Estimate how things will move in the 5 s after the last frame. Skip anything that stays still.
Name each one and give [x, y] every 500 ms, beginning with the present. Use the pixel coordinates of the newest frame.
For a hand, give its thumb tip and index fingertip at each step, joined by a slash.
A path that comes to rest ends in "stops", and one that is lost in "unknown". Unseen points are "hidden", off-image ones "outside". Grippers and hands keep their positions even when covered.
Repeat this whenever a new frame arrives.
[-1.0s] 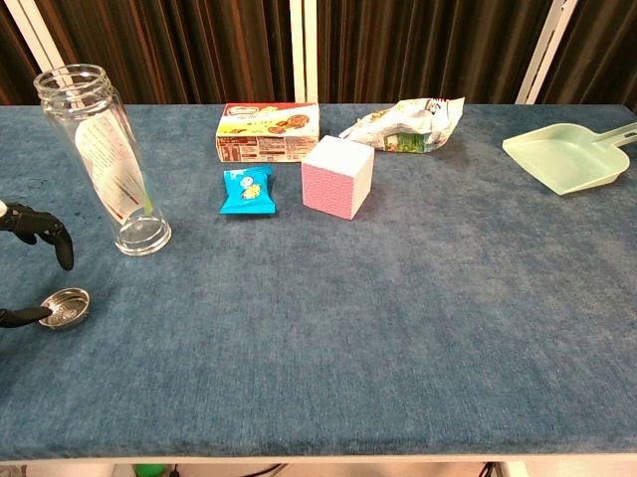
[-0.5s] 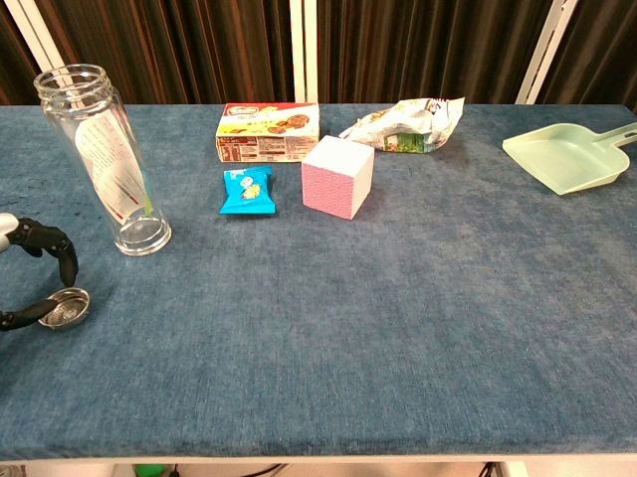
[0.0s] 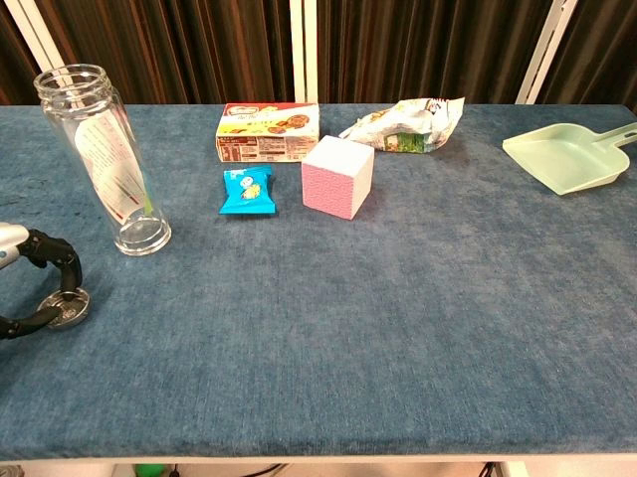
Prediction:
metal tea strainer: [65, 308] [67, 305] [62, 299] hidden hidden [74, 66] [71, 72] [73, 81] [76, 84] [78, 91] [79, 93]
black-fingered robot hand: [59, 310]/[68, 298] [62, 301]/[66, 295] [57, 295]/[60, 289] outside outside [68, 48]/[73, 44] [66, 55]/[69, 52] [64, 64]/[68, 61] [69, 68]/[72, 65] [69, 55]/[74, 41] [71, 70]/[71, 25]

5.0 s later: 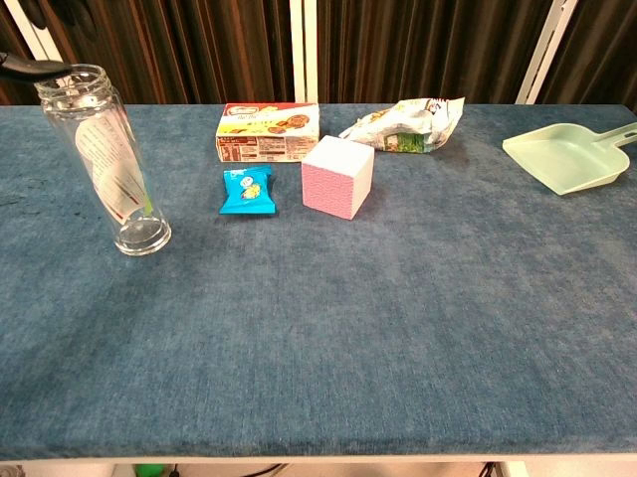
metal tea strainer: [79, 93] [79, 93] [79, 93] [79, 93] [79, 94] [76, 97] [74, 105] [75, 108] [79, 106] stops
black-fingered robot hand: [71, 70]/[71, 25] [72, 83]/[77, 63] [66, 98]/[67, 81] [65, 110]/[64, 86] [77, 116]/[76, 90] [81, 127]/[74, 100] [83, 137]/[70, 110] [82, 136]/[67, 112] [61, 87]/[51, 66] [32, 22]/[29, 2] outside

